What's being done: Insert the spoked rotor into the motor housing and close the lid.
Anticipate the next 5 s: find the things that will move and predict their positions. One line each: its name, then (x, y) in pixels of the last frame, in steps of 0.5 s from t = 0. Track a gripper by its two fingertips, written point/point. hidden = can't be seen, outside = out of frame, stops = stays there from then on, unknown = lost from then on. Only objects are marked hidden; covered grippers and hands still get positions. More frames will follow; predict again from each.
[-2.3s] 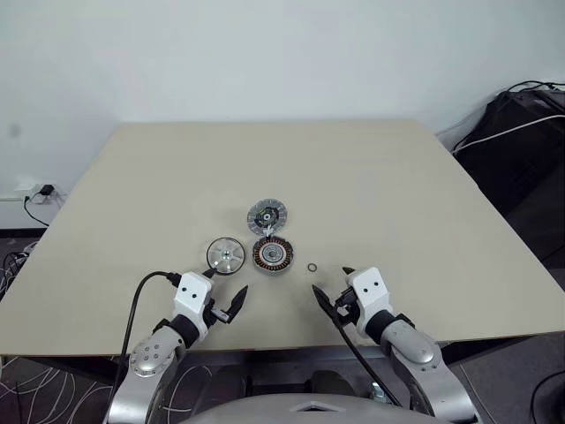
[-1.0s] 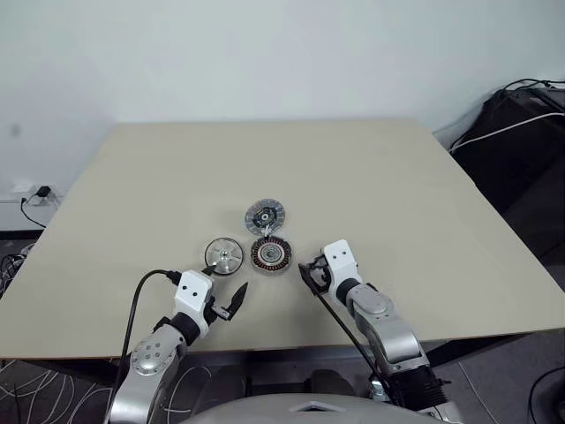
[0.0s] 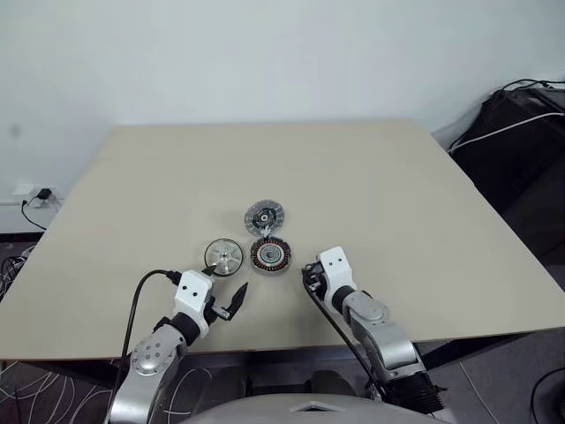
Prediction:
right gripper: (305, 269)/(313, 265) (303, 264)/(311, 260) (301, 264)/(312, 260) (302, 267)/(313, 263) (299, 261)/(305, 258) (277, 256)/(283, 252) (267, 254)/(273, 250) stops

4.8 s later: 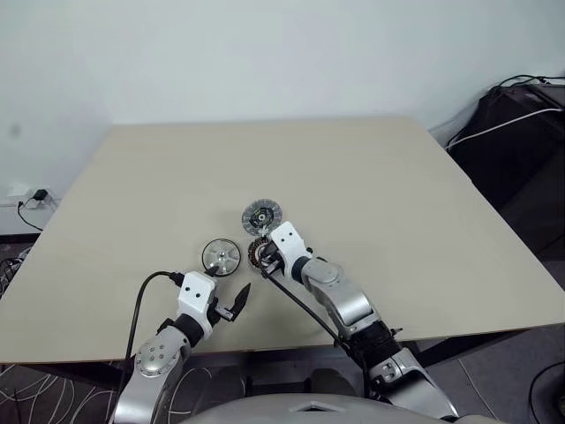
spoked rotor: (223, 256) (223, 256) (223, 256) (223, 256) (224, 255) (220, 246) (222, 232) (267, 238) (264, 248) (268, 248) (270, 249)
left gripper: (219, 266)/(251, 282) (200, 261)/(232, 269) (182, 259)/(215, 259) (191, 265)/(220, 262) (205, 262)/(223, 257) (214, 258)/(220, 253) (213, 247)/(216, 242) (258, 251)/(262, 246) (257, 260)/(259, 256) (260, 261)/(263, 257) (263, 259)/(266, 255)
right gripper: (262, 254)/(271, 248) (275, 252)/(282, 247) (287, 254)/(292, 250) (292, 260)/(295, 257) (294, 256)/(297, 254) (295, 255)/(298, 253) (297, 255)/(299, 252) stops

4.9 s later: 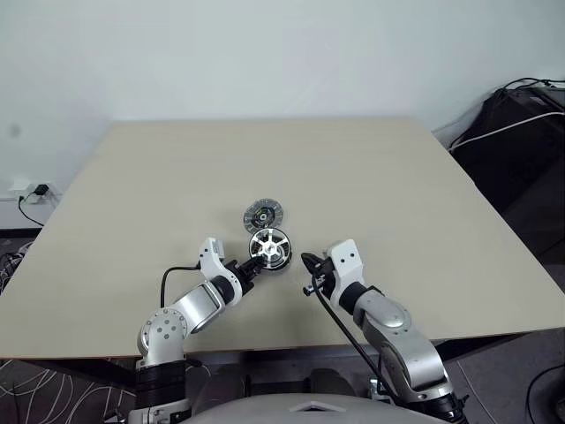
spoked rotor: (270, 248) (271, 251) (260, 253) (258, 257) (244, 249) (239, 247) stops
motor housing with copper coils: (270, 254) (270, 254) (260, 257) (258, 260) (244, 252) (239, 250) stops
round motor lid with circuit board: (264, 217) (264, 217) (255, 218) (260, 221) (244, 214) (226, 216) (223, 215) (227, 212) (228, 211) (226, 213) (221, 216)
left gripper: (262, 261)/(265, 256) (267, 254)/(272, 248) (256, 254)/(260, 248) (247, 262)/(262, 260) (230, 256)/(251, 257) (237, 257)/(246, 253) (237, 254)/(241, 248) (236, 249)/(239, 244) (236, 247)/(239, 242) (236, 249)/(240, 244) (238, 252)/(243, 246)
right gripper: (301, 255)/(304, 253) (301, 255)/(304, 253) (301, 254)/(304, 252) (299, 251)/(302, 248) (300, 252)/(303, 250) (299, 253)/(301, 250) (289, 255)/(292, 252) (268, 262)/(271, 260) (249, 269)/(252, 266) (244, 265)/(246, 262) (238, 261)/(242, 258)

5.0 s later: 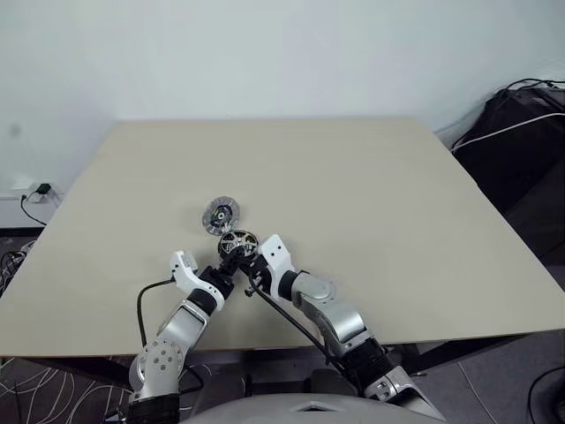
left gripper: (238, 252)/(243, 246) (244, 254)/(248, 248) (245, 254)/(250, 250) (241, 256)/(257, 256) (230, 265)/(255, 269) (207, 257)/(232, 262) (211, 262)/(215, 262) (215, 264)/(218, 264) (213, 268)/(216, 269) stops
right gripper: (238, 261)/(242, 258) (243, 258)/(246, 254) (247, 257)/(251, 254) (250, 242)/(254, 238) (277, 214)/(280, 212) (281, 232)/(283, 230) (267, 244)/(270, 241) (253, 262)/(256, 258) (249, 264)/(251, 259) (247, 261)/(249, 254) (247, 263)/(249, 240)

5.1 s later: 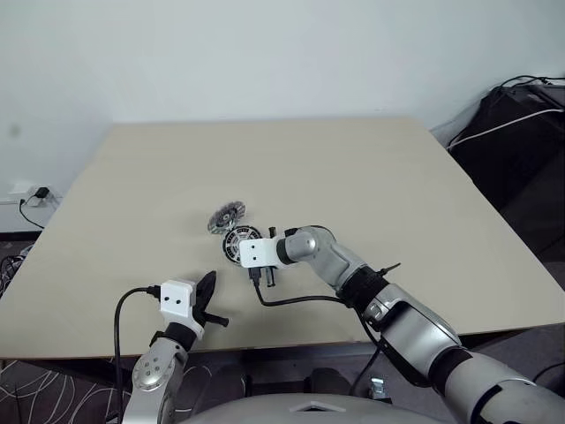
spoked rotor: (243, 244) (255, 247) (277, 259) (286, 267) (278, 271) (278, 272) (279, 272) (279, 271) (280, 264) (283, 257) (283, 258)
motor housing with copper coils: (243, 246) (255, 249) (277, 261) (286, 270) (278, 274) (278, 274) (279, 274) (279, 273) (280, 266) (283, 259) (283, 260)
round motor lid with circuit board: (226, 217) (237, 216) (268, 223) (288, 229) (282, 233) (282, 234) (283, 234) (283, 233) (294, 232) (311, 231) (311, 232)
left gripper: (213, 271)/(216, 271) (215, 269)/(218, 270) (218, 268)/(221, 269) (219, 269)/(222, 270) (220, 269)/(223, 270) (220, 269)/(223, 270) (220, 270)/(223, 271) (220, 270)/(223, 271) (220, 270)/(223, 270) (227, 273)/(229, 273) (244, 279)/(246, 281)
right gripper: (247, 264)/(249, 237) (259, 269)/(264, 240) (277, 281)/(290, 251) (280, 287)/(298, 260) (272, 288)/(290, 261) (292, 288)/(290, 260) (299, 292)/(292, 272) (300, 291)/(293, 272) (300, 285)/(294, 264) (300, 280)/(296, 261) (300, 284)/(299, 276)

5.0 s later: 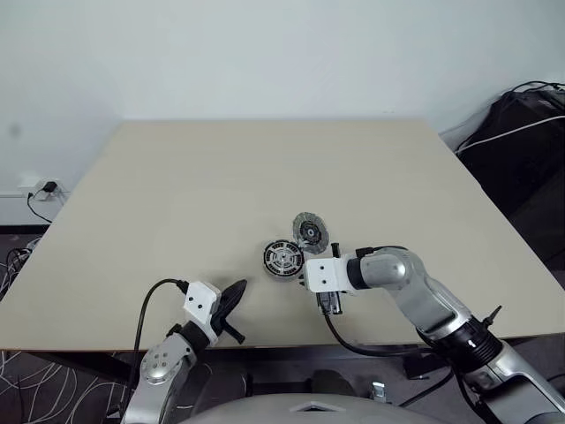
spoked rotor: (283, 258) (283, 258) (285, 258) (287, 257) (299, 269) (290, 273) (279, 268) stops
motor housing with copper coils: (283, 260) (283, 260) (285, 259) (287, 259) (297, 272) (288, 275) (279, 269) stops
round motor lid with circuit board: (311, 232) (311, 232) (314, 235) (319, 239) (339, 256) (332, 260) (313, 251) (313, 253) (311, 253) (306, 252) (296, 254)
left gripper: (244, 279)/(246, 281) (245, 285)/(249, 286) (246, 284)/(250, 285) (247, 283)/(250, 285) (250, 283)/(253, 284) (251, 283)/(254, 285) (250, 282)/(253, 284) (251, 286)/(254, 288) (251, 289)/(254, 291) stops
right gripper: (300, 284)/(299, 276) (294, 287)/(294, 268) (293, 283)/(293, 257) (294, 280)/(295, 249) (304, 293)/(307, 260) (290, 296)/(299, 264) (264, 290)/(278, 263) (266, 229)/(271, 223) (336, 232)/(343, 227) (313, 247)/(316, 243) (295, 242)/(298, 239)

